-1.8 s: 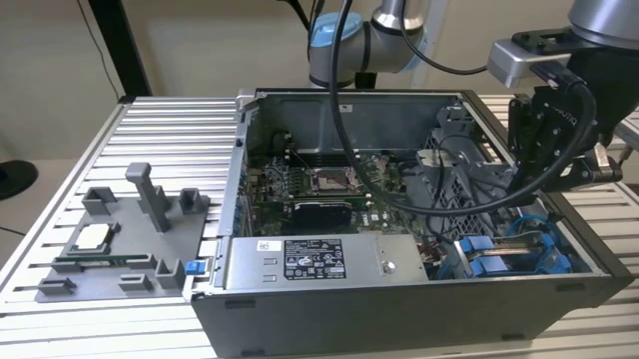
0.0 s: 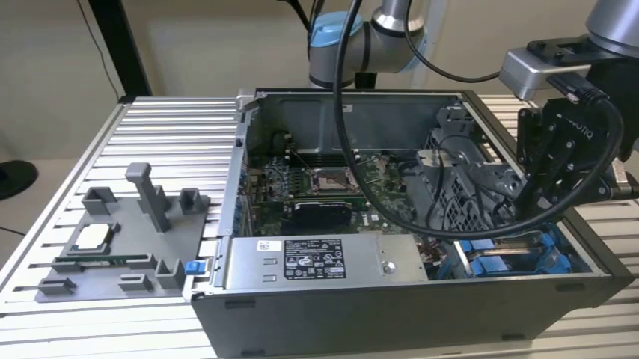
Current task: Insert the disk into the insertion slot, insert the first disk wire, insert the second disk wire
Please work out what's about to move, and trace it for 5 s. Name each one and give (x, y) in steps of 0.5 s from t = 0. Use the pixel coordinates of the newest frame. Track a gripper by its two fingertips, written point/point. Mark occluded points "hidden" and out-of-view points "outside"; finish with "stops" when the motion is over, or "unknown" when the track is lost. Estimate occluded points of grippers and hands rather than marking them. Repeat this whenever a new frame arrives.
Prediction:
gripper: (526, 210)/(526, 210) (525, 209)/(525, 209) (519, 201)/(519, 201) (515, 194)/(515, 194) (515, 196)/(515, 196) (516, 201)/(516, 201) (517, 207)/(517, 207) stops

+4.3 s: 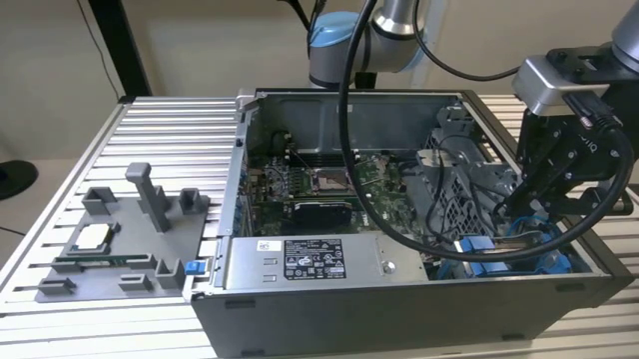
gripper: (517, 207)/(517, 207) (517, 209)/(517, 209) (520, 213)/(520, 213) (522, 216)/(522, 216) (524, 219)/(524, 219) (527, 221)/(527, 221) (535, 221)/(535, 221) stops

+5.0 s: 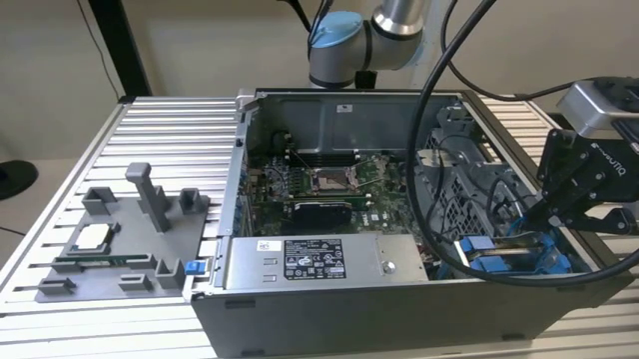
gripper: (533, 222)/(533, 222) (532, 223)/(532, 223) (531, 224)/(531, 224) (529, 227)/(529, 227) (528, 228)/(528, 228) (528, 229)/(528, 229) (526, 230)/(526, 230) (527, 231)/(527, 231) (525, 231)/(525, 231) (522, 232)/(522, 232) (520, 235)/(520, 235)

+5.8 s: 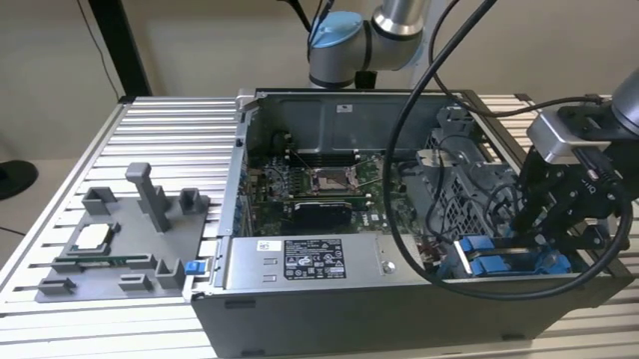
gripper: (510, 201)/(543, 262) (512, 197)/(545, 259) (515, 194)/(549, 256) (520, 186)/(556, 249) (527, 177)/(565, 240) (529, 174)/(569, 237) (530, 173)/(569, 237) (531, 173)/(571, 237) (533, 173)/(573, 237) (535, 173)/(576, 236) (544, 173)/(585, 236)

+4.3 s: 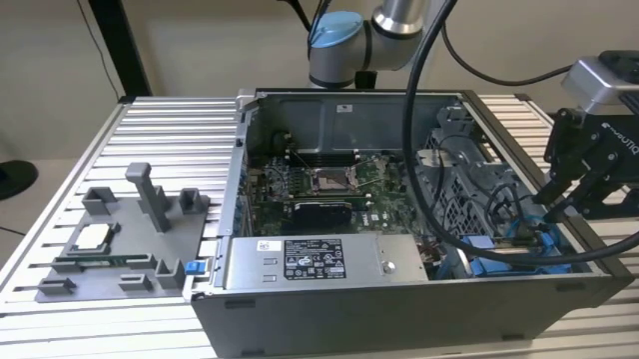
gripper: (534, 173)/(574, 237) (540, 173)/(581, 236) (552, 172)/(595, 235) (554, 172)/(596, 235) (555, 172)/(598, 234) (555, 173)/(597, 235) (555, 173)/(598, 235) (556, 174)/(598, 236) (554, 177)/(596, 239) (552, 179)/(592, 241) (550, 179)/(590, 241)

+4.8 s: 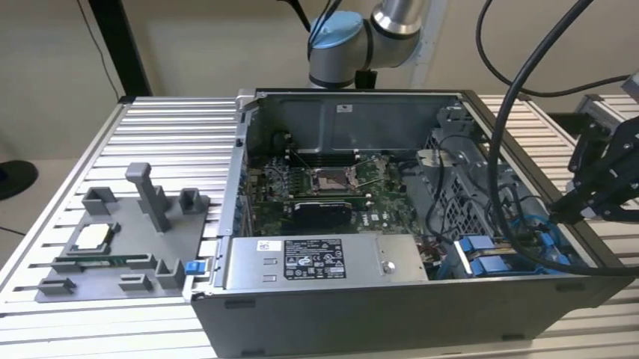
gripper: (551, 179)/(591, 241) (550, 179)/(588, 241) (552, 193)/(573, 229) (555, 213)/(555, 213) (555, 212)/(555, 212) (553, 211)/(553, 211) (555, 207)/(555, 207) (552, 201)/(552, 201) (541, 195)/(541, 195) (535, 191)/(535, 191) (532, 190)/(532, 190)

